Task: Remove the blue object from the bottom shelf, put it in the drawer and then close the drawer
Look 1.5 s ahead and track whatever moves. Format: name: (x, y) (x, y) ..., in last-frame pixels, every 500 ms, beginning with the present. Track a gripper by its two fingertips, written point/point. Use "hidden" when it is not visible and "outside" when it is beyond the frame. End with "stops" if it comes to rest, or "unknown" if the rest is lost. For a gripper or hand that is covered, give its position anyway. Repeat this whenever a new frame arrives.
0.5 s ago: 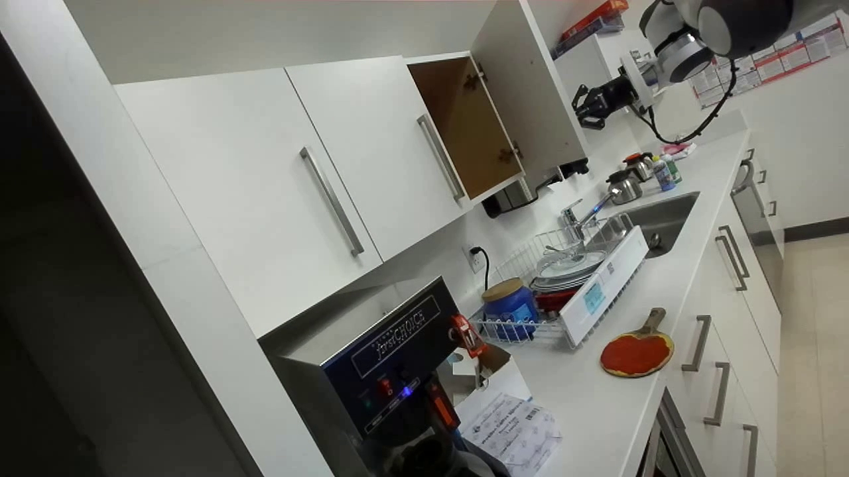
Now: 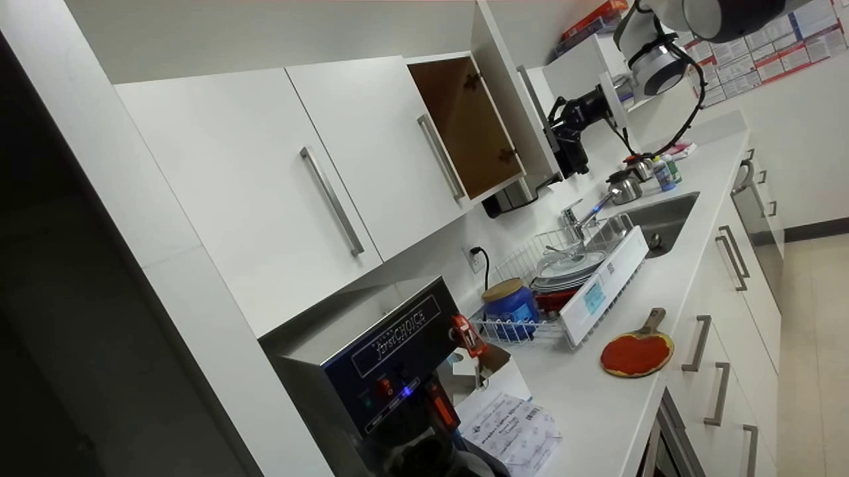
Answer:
white cabinet door: (512, 99) (490, 108) (476, 117) (473, 119)
gripper: (537, 137)/(536, 137) (509, 154)/(509, 154) (487, 165)/(487, 165) (492, 163)/(492, 162)

